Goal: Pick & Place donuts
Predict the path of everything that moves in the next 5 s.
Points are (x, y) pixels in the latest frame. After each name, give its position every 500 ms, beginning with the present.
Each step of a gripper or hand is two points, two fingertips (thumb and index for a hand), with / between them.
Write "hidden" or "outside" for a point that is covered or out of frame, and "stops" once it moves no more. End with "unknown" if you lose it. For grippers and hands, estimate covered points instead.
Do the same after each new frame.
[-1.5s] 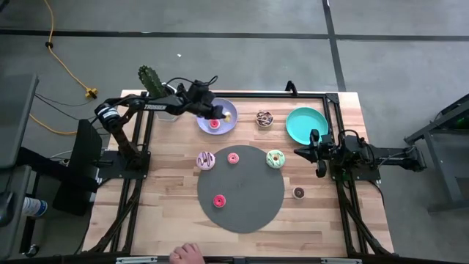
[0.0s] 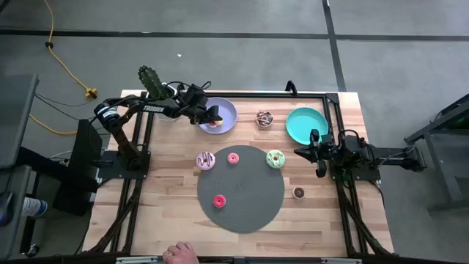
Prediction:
robot's left gripper: (216, 121)/(222, 119) (216, 118)/(222, 117) (209, 114)/(216, 114) (221, 132)/(223, 140) (217, 163)/(213, 173) (212, 182)/(206, 193) (215, 185)/(207, 199) (222, 187)/(212, 204) (225, 192)/(215, 208) stops

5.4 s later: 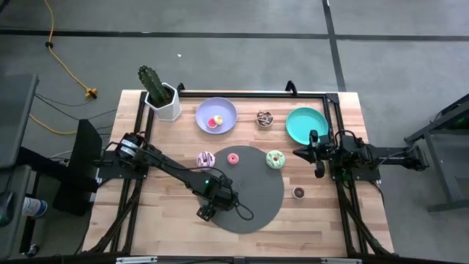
small hot pink donut: hidden hidden hidden hidden hidden hidden hidden hidden (226, 143) (221, 121) (217, 113)
robot's left gripper: (225, 196)/(216, 211) (224, 198)/(216, 212) (222, 198)/(214, 209) (222, 198)/(215, 209) (221, 196)/(214, 207) (219, 197)/(214, 205) (222, 192)/(217, 201) (231, 164)/(232, 174) (228, 134)/(232, 141) (222, 118)/(227, 123) (216, 111)/(222, 116)

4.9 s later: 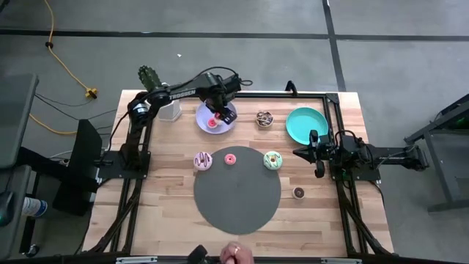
small hot pink donut: (218, 114) (213, 106) hidden (213, 107) (214, 108) (216, 109) stops
hand on the left: outside outside (191, 235)/(181, 242) (194, 231)/(182, 233) (197, 230)/(185, 227) (198, 229)/(186, 222) (197, 227)/(185, 213) (194, 224)/(180, 227) (201, 240)/(186, 246) (202, 252)/(193, 261) outside
hand on the right: (228, 259)/(222, 257) (218, 241)/(212, 237) (220, 233)/(213, 231) (219, 228)/(213, 226) (218, 227)/(212, 225) (218, 226)/(212, 224) (218, 226)/(213, 224) (214, 227)/(209, 224) (215, 239)/(210, 235) (224, 249)/(218, 247) outside
robot's left gripper: (218, 113)/(224, 118) (213, 104)/(218, 109) (213, 105)/(214, 112) (214, 104)/(212, 111) (214, 105)/(211, 111) (220, 106)/(218, 113) (218, 104)/(215, 114) (216, 98)/(213, 108) (224, 102)/(221, 113) (228, 112)/(230, 123) (234, 129)/(238, 140)

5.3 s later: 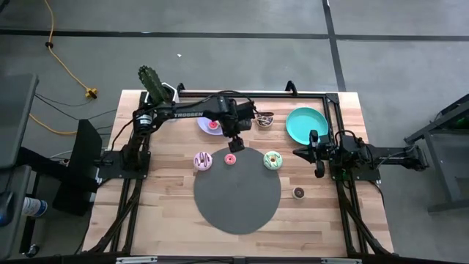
robot's left gripper: (235, 135)/(238, 146) (229, 139)/(236, 148) (227, 144)/(234, 154) (228, 149)/(235, 159) (229, 152)/(235, 163) (230, 152)/(235, 163) (229, 153)/(234, 165) (231, 154)/(236, 166) (228, 155)/(233, 168) (228, 157)/(232, 167) (225, 157)/(229, 166)

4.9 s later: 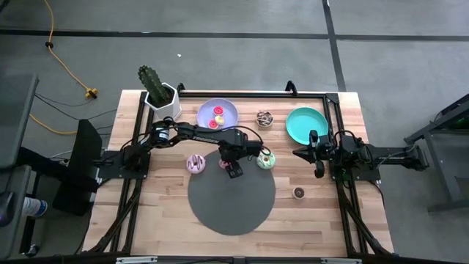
small light pink donut: (224, 163) (226, 156) (228, 149) (226, 133) (224, 120) (224, 118) hidden hidden (230, 117) stops
hand on the left: outside outside outside outside outside (208, 252)/(199, 258) (215, 245)/(204, 246) (217, 245)/(207, 237) (218, 244)/(211, 228) (217, 245)/(207, 227) (219, 247)/(207, 232)
robot's left gripper: (226, 157)/(229, 166) (225, 158)/(228, 167) (229, 145)/(233, 154) (226, 128)/(232, 134) (222, 114)/(228, 120) (228, 111)/(229, 120) (231, 111)/(228, 119) (229, 109)/(225, 116) (233, 111)/(229, 119) (234, 109)/(233, 121) (236, 107)/(236, 120)

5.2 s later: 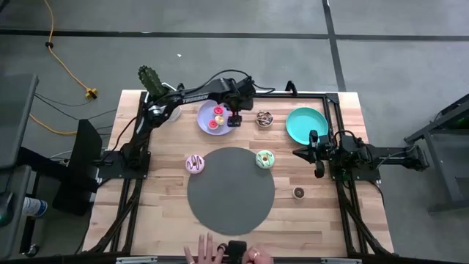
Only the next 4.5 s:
robot's left gripper: (239, 105)/(239, 119) (253, 122)/(250, 137) (242, 136)/(240, 151) (212, 142)/(215, 157) (196, 147)/(200, 162) (186, 151)/(192, 165) (188, 150)/(193, 164) (190, 150)/(195, 164) (193, 153)/(196, 164) (193, 154)/(196, 164)

